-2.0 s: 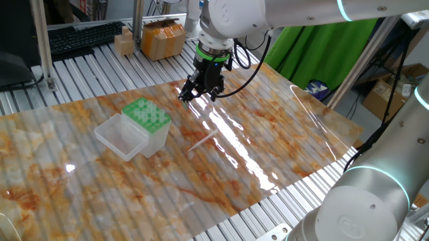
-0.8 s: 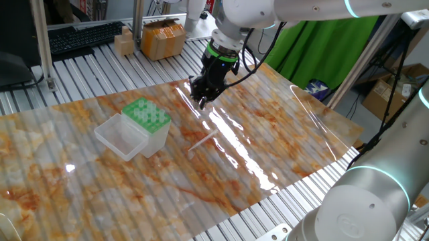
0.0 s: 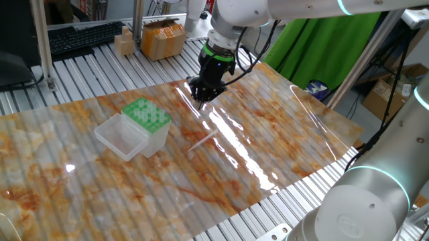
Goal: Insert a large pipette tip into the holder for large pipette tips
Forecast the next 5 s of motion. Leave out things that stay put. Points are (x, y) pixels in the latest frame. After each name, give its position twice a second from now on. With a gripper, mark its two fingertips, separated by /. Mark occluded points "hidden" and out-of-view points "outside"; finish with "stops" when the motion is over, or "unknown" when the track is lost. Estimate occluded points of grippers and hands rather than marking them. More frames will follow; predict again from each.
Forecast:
gripper: (197, 108)/(197, 108) (201, 109)/(201, 109) (207, 110)/(207, 110) (212, 115)/(212, 115) (211, 117)/(211, 117) (211, 119)/(211, 119) stops

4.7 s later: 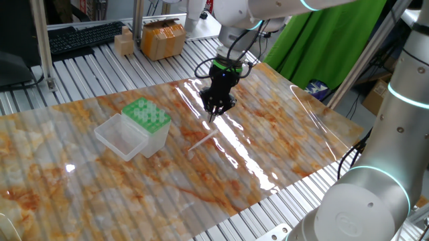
gripper: (211, 121)/(211, 121) (211, 122)/(211, 122) (216, 121)/(216, 121) (224, 119)/(224, 119) (228, 121)/(228, 121) (228, 121)/(228, 121) (227, 123)/(228, 124) (225, 123)/(229, 126) (223, 124)/(228, 127) (219, 121)/(227, 127) (218, 120)/(227, 126)

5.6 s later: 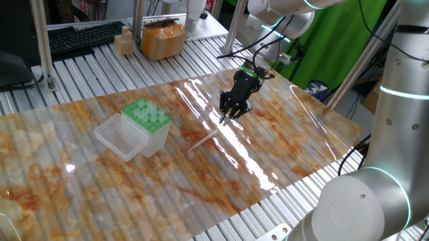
gripper: (222, 123)/(224, 125) (223, 124)/(223, 124) (223, 124)/(223, 124) (221, 126)/(221, 126) (217, 126)/(217, 126) (214, 124)/(215, 125) (212, 123)/(216, 126) (211, 124)/(215, 127) (212, 124)/(216, 128) stops

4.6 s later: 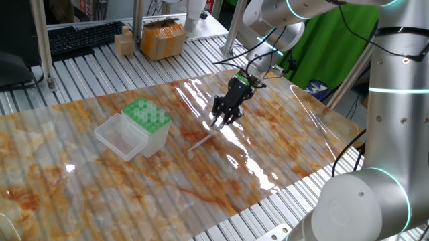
translucent large pipette tip: (204, 139) (204, 139) (204, 139) (204, 139) (204, 139) (204, 139) (204, 139) (203, 139) (204, 140) (204, 137) (204, 130)
gripper: (213, 126)/(217, 129) (213, 127)/(217, 130) (214, 129)/(218, 132) (214, 129)/(218, 132) (214, 129)/(218, 132) (213, 129)/(217, 132) (212, 130)/(217, 133) (212, 130)/(216, 133) (213, 130)/(215, 132) (213, 127)/(216, 128) (213, 118)/(216, 120)

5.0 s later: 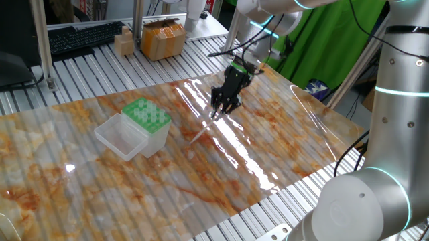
translucent large pipette tip: (204, 130) (203, 117) (201, 108) (201, 105) (200, 105) (201, 106) (202, 106) (202, 106) (201, 106) (201, 106) (206, 99)
gripper: (213, 119)/(216, 120) (213, 106)/(215, 108) (212, 95)/(215, 97) (212, 90)/(214, 91) (211, 89)/(214, 91) (211, 90)/(214, 91) (211, 89)/(213, 91) (211, 90)/(214, 91) (211, 90)/(214, 91) (211, 89)/(213, 91) (215, 83)/(218, 84)

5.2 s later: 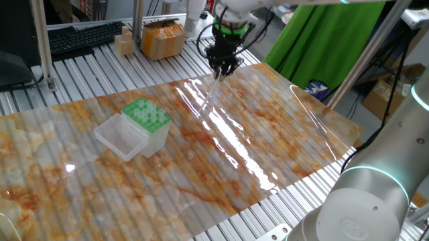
translucent large pipette tip: (209, 95) (214, 91) (220, 87) (222, 85) (223, 85) (223, 85) (223, 84) (217, 85) (208, 85) (196, 81) (183, 78)
gripper: (217, 78)/(220, 80) (226, 71)/(228, 73) (230, 67)/(233, 69) (231, 65)/(234, 67) (231, 65)/(234, 67) (231, 66)/(234, 67) (231, 66)/(234, 67) (231, 66)/(234, 67) (218, 65)/(220, 67) (203, 62)/(206, 64) (195, 59)/(197, 61)

